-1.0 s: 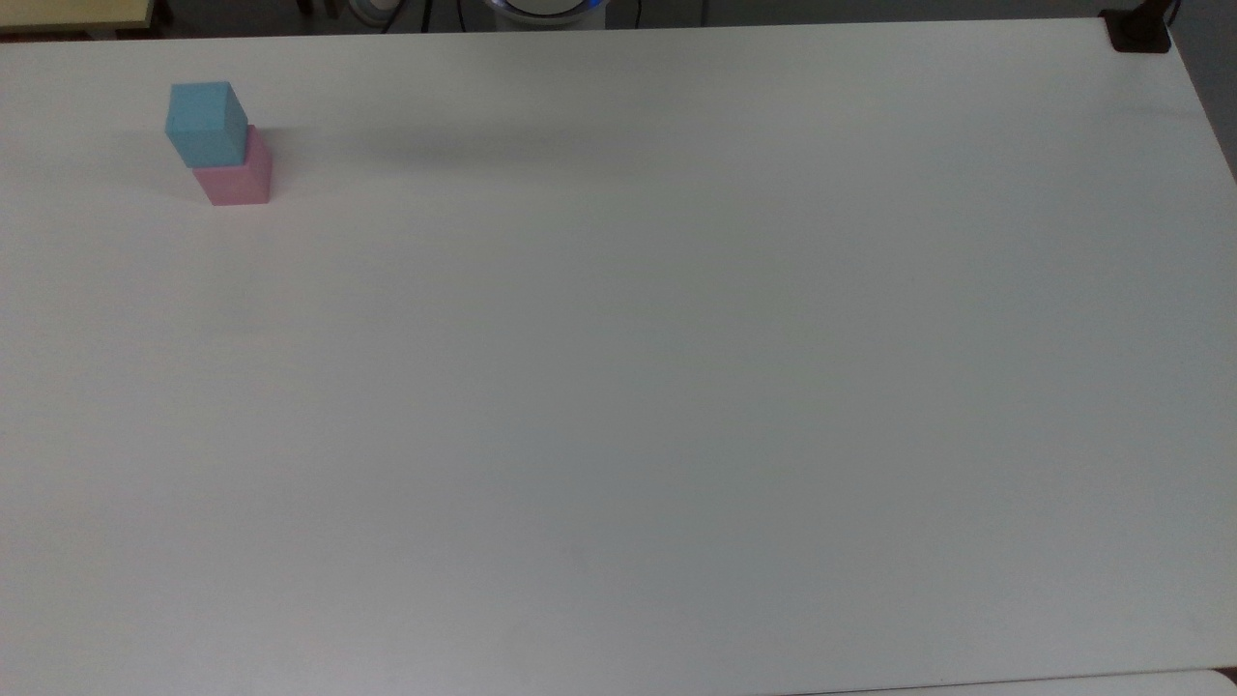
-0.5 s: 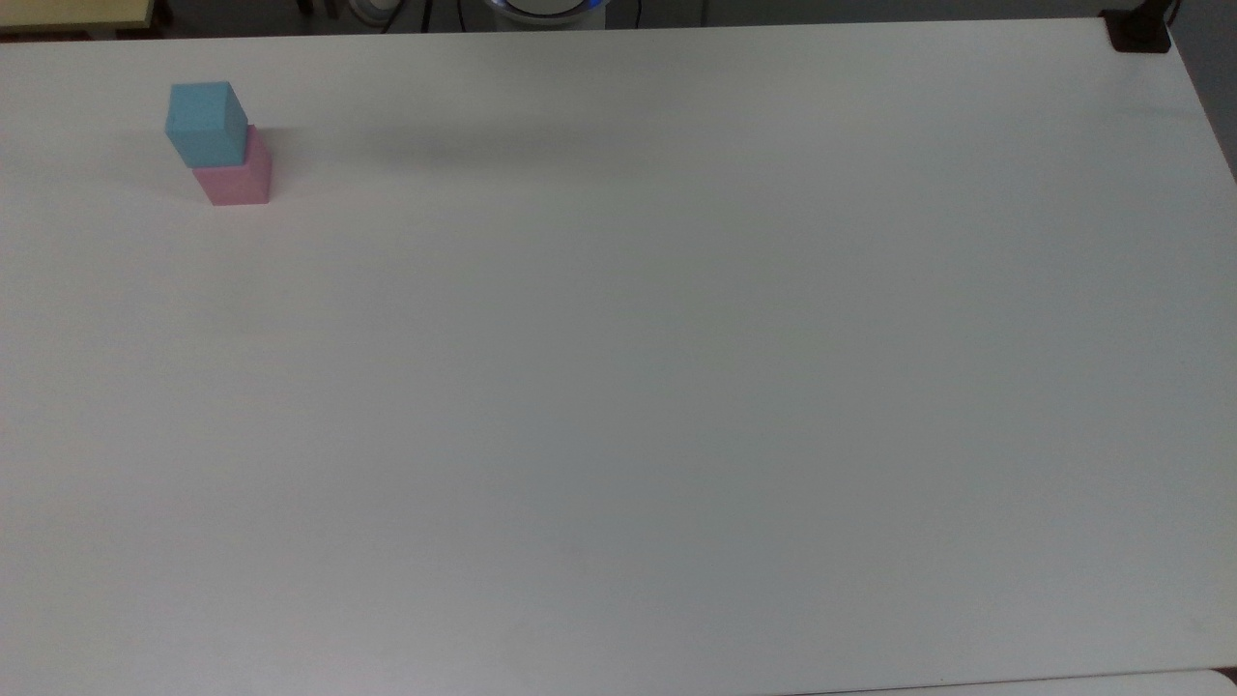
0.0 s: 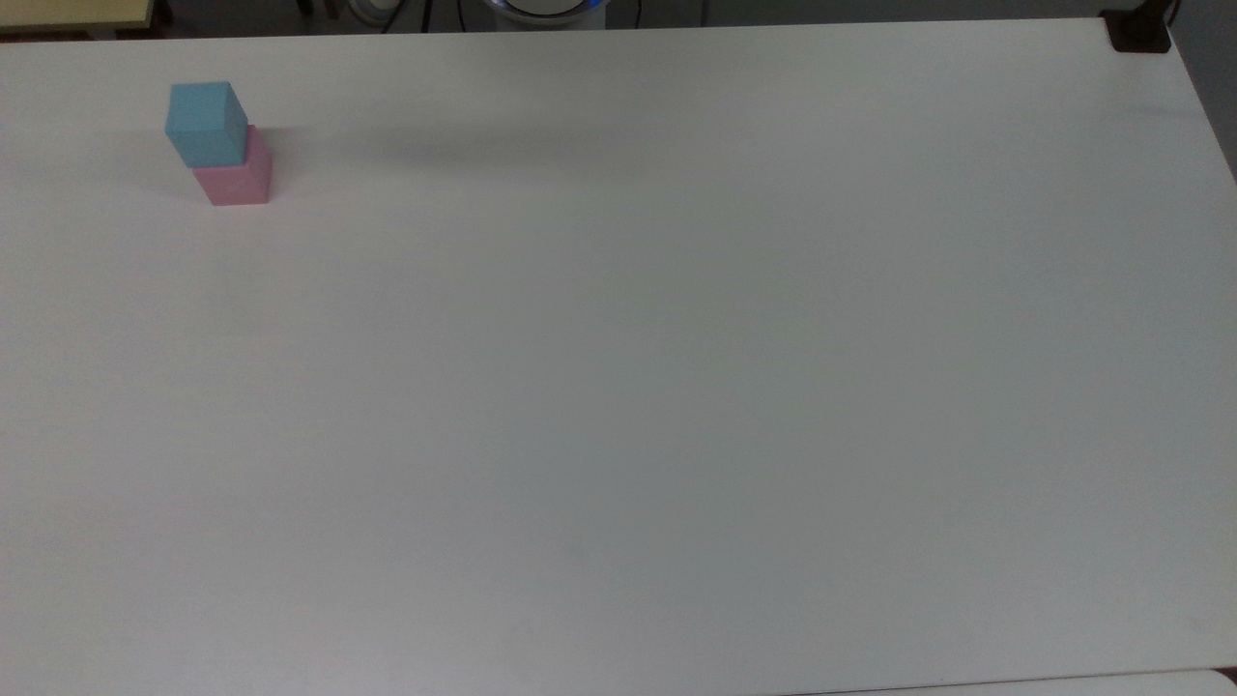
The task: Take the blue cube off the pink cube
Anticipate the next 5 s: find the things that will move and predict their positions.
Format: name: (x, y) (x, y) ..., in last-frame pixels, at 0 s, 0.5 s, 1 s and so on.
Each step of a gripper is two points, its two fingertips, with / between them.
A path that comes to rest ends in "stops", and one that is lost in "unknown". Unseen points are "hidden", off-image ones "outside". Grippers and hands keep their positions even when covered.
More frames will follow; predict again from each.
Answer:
blue cube: (207, 124) (207, 124) (207, 124) (207, 124) (207, 124) (207, 124) (207, 124) (207, 124) (192, 157) (290, 254) (378, 305)
black robot gripper: outside outside outside outside (130, 72)/(228, 66) (144, 90)/(239, 84) (154, 116)/(247, 111) (167, 113)/(237, 117) (152, 143)/(221, 153) (253, 241)/(319, 253) (342, 296)/(404, 305)

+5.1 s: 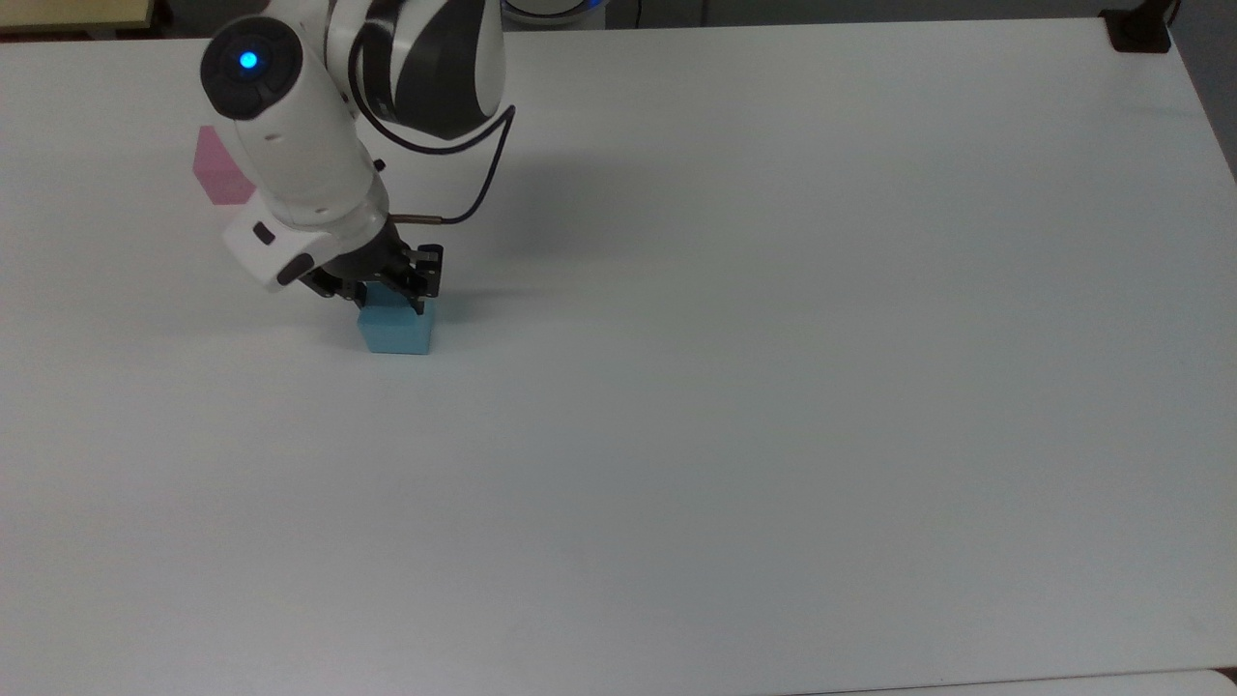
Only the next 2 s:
black robot gripper: (361, 305)/(421, 313) (344, 311)/(437, 313) (291, 84)/(395, 88) outside outside

